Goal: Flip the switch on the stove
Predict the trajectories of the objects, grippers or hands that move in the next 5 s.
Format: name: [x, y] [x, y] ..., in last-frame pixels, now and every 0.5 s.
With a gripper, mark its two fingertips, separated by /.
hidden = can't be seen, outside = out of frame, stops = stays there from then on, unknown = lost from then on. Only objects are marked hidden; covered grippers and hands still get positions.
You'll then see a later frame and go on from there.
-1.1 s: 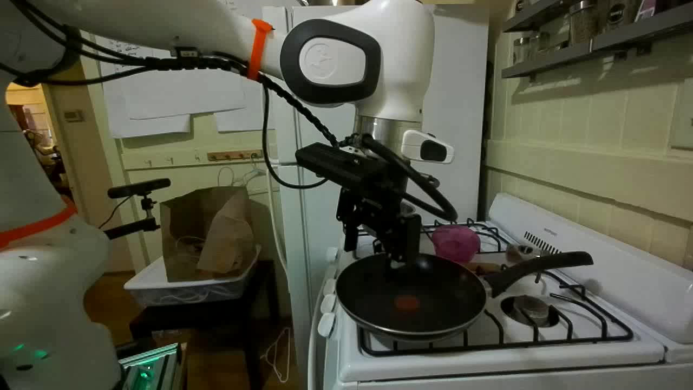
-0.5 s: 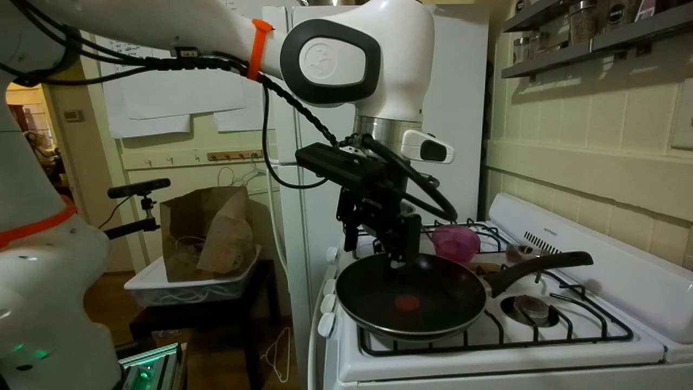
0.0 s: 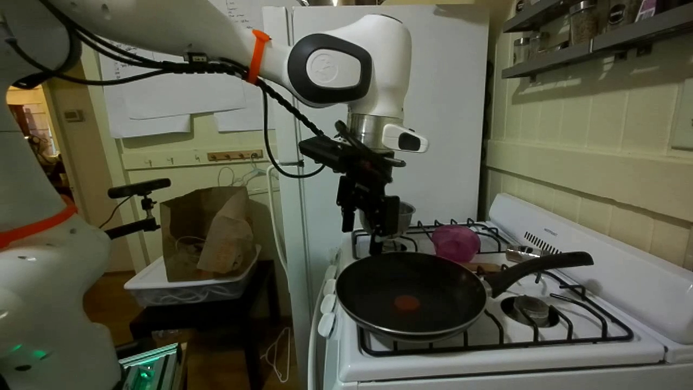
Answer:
gripper: [375, 255]/[348, 234] [337, 225]/[329, 214] [325, 219]/[319, 210] [320, 213]/[313, 205] [323, 220]/[317, 211] [323, 228]/[318, 219] [321, 232]/[317, 224] [322, 238]/[321, 235] [319, 250]/[319, 250] [319, 257]/[319, 256] [322, 258]/[322, 258]

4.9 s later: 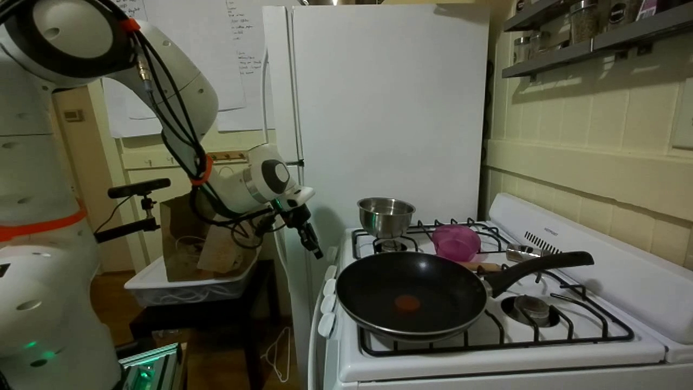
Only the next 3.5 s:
gripper: [321, 257]/[321, 257] [325, 261]/[325, 261] [329, 268]/[329, 267] [333, 269]/[333, 268] [333, 269]/[333, 268] [328, 279]/[328, 279] [311, 286]/[311, 285] [311, 256]/[310, 249]

